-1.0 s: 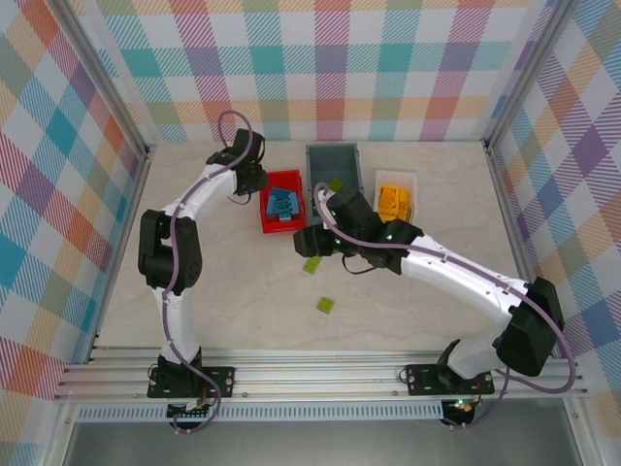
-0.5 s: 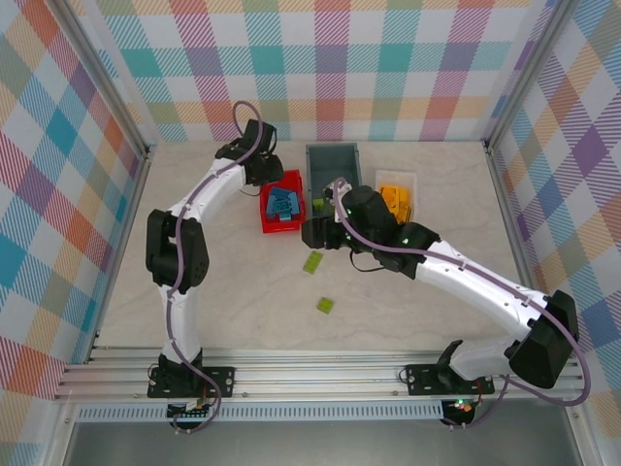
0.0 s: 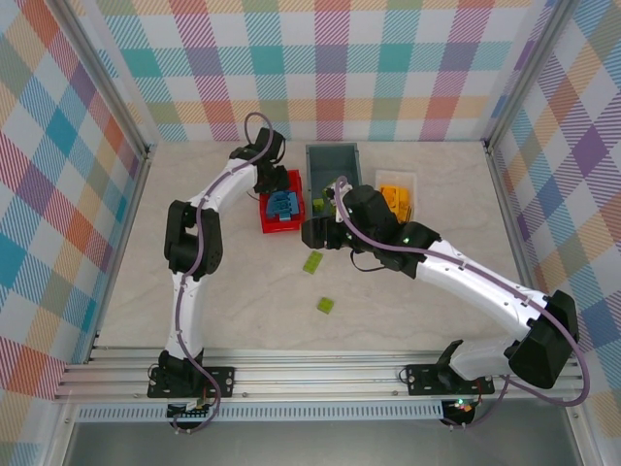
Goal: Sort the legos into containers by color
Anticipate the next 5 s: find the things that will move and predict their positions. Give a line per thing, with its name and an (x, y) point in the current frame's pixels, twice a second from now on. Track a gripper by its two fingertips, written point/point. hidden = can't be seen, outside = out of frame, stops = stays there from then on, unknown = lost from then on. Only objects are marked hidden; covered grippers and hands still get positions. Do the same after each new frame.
long green lego brick: (312, 262) (312, 262) (312, 262) (312, 262) (313, 262) (316, 253) (327, 215) (330, 192) (327, 187) stops
robot's left gripper: (272, 188)/(283, 186) (271, 188)/(289, 183) (251, 195)/(271, 188) (226, 272)/(244, 268) (226, 276)/(244, 272) (228, 274)/(246, 271) (261, 261)/(279, 258) (295, 245)/(317, 245) (301, 241)/(324, 243) (307, 242)/(329, 244) (285, 260)/(305, 261)
robot's right gripper: (303, 228)/(324, 224) (308, 233)/(330, 229) (314, 256)/(335, 258) (299, 258)/(318, 264) (307, 258)/(321, 263) (313, 260)/(322, 263) (332, 215)/(342, 218) (329, 193)/(339, 195) (320, 177)/(334, 181) (324, 171)/(338, 175) (330, 235)/(351, 237)

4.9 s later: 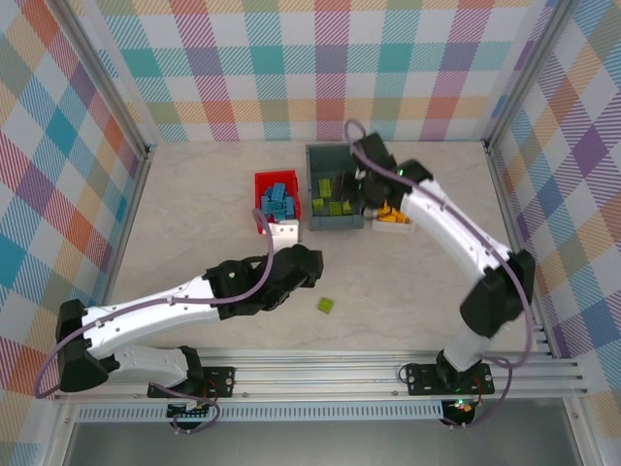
square green lego brick: (325, 305) (325, 305) (326, 261) (327, 217) (327, 182) (322, 178) stops
robot's left gripper: (295, 254)/(315, 254) (246, 277)/(264, 276) (246, 281)/(265, 281) (250, 279)/(269, 279) (284, 248)/(303, 248) (289, 245)/(307, 244) (288, 244)/(306, 244) (281, 245)/(299, 244) (205, 243)/(237, 224) (171, 262)/(207, 247) (186, 245)/(219, 237)
robot's right gripper: (337, 194)/(356, 197) (316, 307)/(341, 311) (316, 304)/(333, 309) (324, 279)/(333, 281) (326, 174)/(335, 176) (323, 171)/(331, 173) (314, 172)/(329, 177) (316, 146)/(330, 150) (384, 180)/(422, 189) (430, 248)/(468, 256) (424, 235)/(459, 239)

